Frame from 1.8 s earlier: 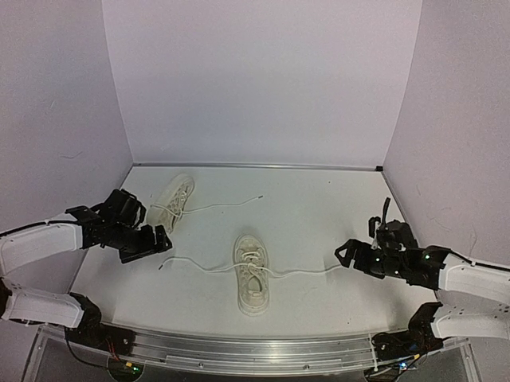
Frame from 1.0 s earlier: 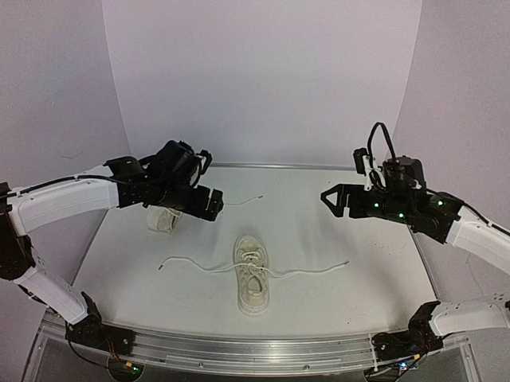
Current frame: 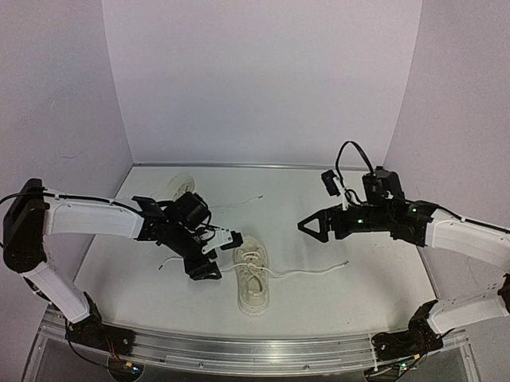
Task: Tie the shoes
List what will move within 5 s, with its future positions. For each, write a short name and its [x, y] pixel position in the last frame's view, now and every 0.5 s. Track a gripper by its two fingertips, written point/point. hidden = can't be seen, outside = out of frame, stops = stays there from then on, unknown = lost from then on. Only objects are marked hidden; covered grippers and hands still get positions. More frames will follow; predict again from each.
left gripper: [219, 279]/[221, 275] [229, 268]/[232, 264] [230, 271]/[232, 269] [235, 262]/[236, 260] [237, 262]/[238, 260] [237, 269]/[237, 268] [229, 269]/[230, 267] [229, 267]/[230, 265] [238, 256]/[239, 255] [243, 258]/[244, 256] [246, 259]/[247, 258]
right gripper: [297, 228]/[298, 224] [297, 230]/[298, 226] [300, 234]/[300, 230] [305, 236]/[305, 232] [307, 240]/[308, 236] [308, 246]/[308, 242] [308, 247]/[308, 243] [308, 246]/[309, 242] [311, 256]/[311, 252] [315, 267]/[315, 263] [321, 274]/[321, 269]

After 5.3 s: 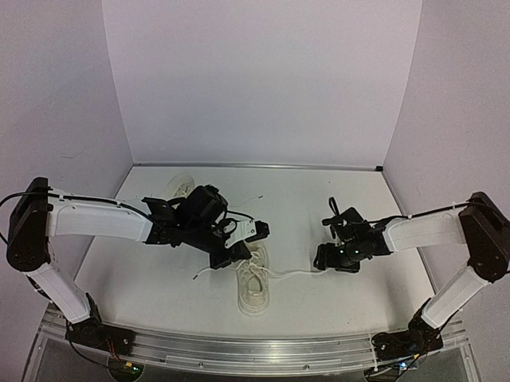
white shoelace: [261, 267] [260, 265] [260, 266] [256, 255] [256, 257] [256, 256] [243, 252] [237, 256] [238, 265] stops
left gripper: [250, 258]/[251, 256] [252, 257]/[253, 255] [249, 259]/[250, 257] [248, 267]/[249, 265] [253, 271]/[254, 269] [257, 273]/[258, 271] [257, 279]/[258, 278] [259, 284]/[259, 283] [260, 286]/[260, 285] [266, 267]/[267, 266] [265, 261]/[265, 254]
right gripper: [316, 268]/[314, 263] [307, 257]/[306, 254] [308, 259]/[307, 257] [275, 206]/[275, 203] [274, 216]/[274, 214] [272, 210]/[272, 208] [223, 200]/[223, 198] [194, 217]/[194, 214] [200, 217]/[200, 212] [268, 220]/[268, 215] [286, 240]/[285, 235]

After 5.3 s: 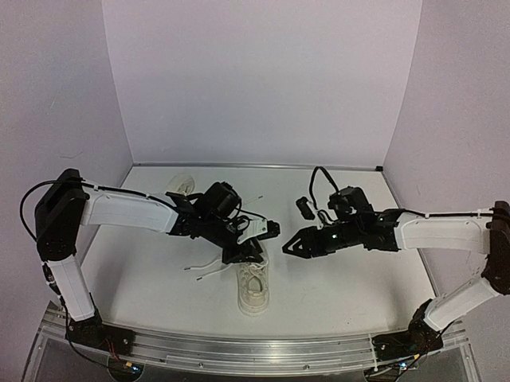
white shoelace: [239, 266] [237, 265] [237, 264] [237, 263] [239, 263] [240, 263] [241, 261] [241, 261] [242, 267] [247, 270] [254, 271]
left gripper: [263, 261]/[262, 251] [254, 253]/[254, 243] [244, 246]/[242, 236] [233, 240]/[231, 229] [221, 251]/[221, 244] [207, 264]/[210, 260] [205, 255]/[208, 253] [213, 257]/[214, 256] [233, 294]/[234, 292] [263, 309]/[264, 307] [298, 306]/[299, 303]
right gripper: [283, 252]/[282, 248] [266, 256]/[265, 253] [257, 253]/[256, 250] [249, 251]/[248, 247] [256, 254]/[256, 251] [265, 257]/[264, 255] [266, 257]/[266, 255] [266, 254]/[266, 252] [264, 249]/[264, 247] [262, 245]/[262, 243] [261, 243]/[261, 240]

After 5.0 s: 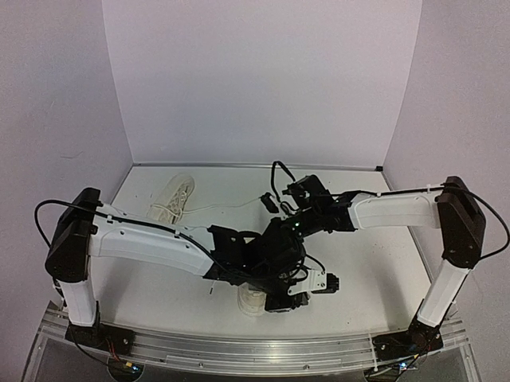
left gripper: [299, 306]/[300, 304] [289, 294]/[286, 287] [246, 255]/[239, 239] [229, 253]/[230, 250] [237, 255]/[237, 251] [244, 254]/[244, 251] [245, 251]/[245, 248] [245, 251]/[245, 248] [244, 252]/[245, 248] [244, 258]/[244, 254] [238, 257]/[239, 254]
right gripper: [261, 243]/[261, 240] [258, 242]/[258, 240] [243, 249]/[243, 246] [232, 259]/[231, 255] [243, 247]/[242, 244] [254, 246]/[253, 243] [255, 260]/[254, 257] [255, 263]/[254, 260] [255, 263]/[255, 260] [259, 264]/[258, 261] [263, 264]/[262, 262]

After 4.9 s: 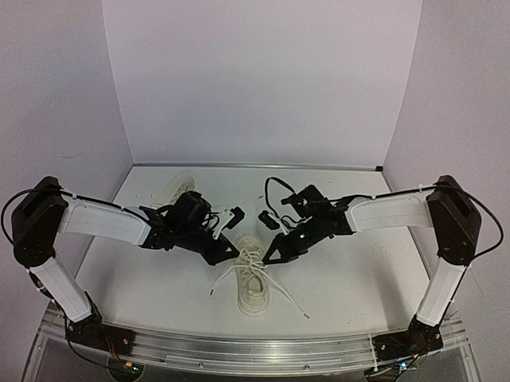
left gripper: [238, 256]/[239, 253] [240, 260]/[241, 257] [241, 261]/[242, 258] [242, 260]/[243, 258] [242, 259]/[243, 257] [236, 259]/[237, 256] [237, 241]/[235, 229] [235, 258]/[236, 248] [233, 275]/[238, 266] [233, 280]/[239, 273] [233, 277]/[240, 272]

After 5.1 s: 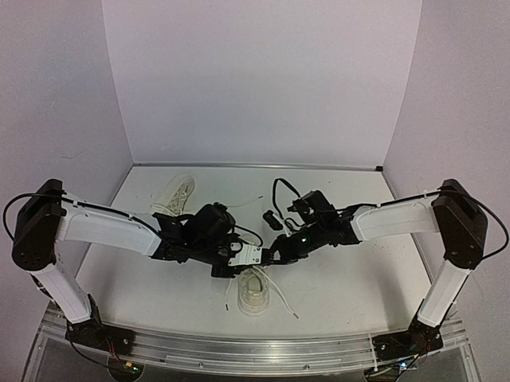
left gripper: [233, 277]/[240, 271] [236, 278]/[239, 275] [236, 279]/[239, 276] [237, 278]/[240, 275] [244, 274]/[245, 272] [249, 271]/[251, 268] [252, 271]/[253, 269] [256, 269]/[257, 267] [261, 264]/[261, 262] stops

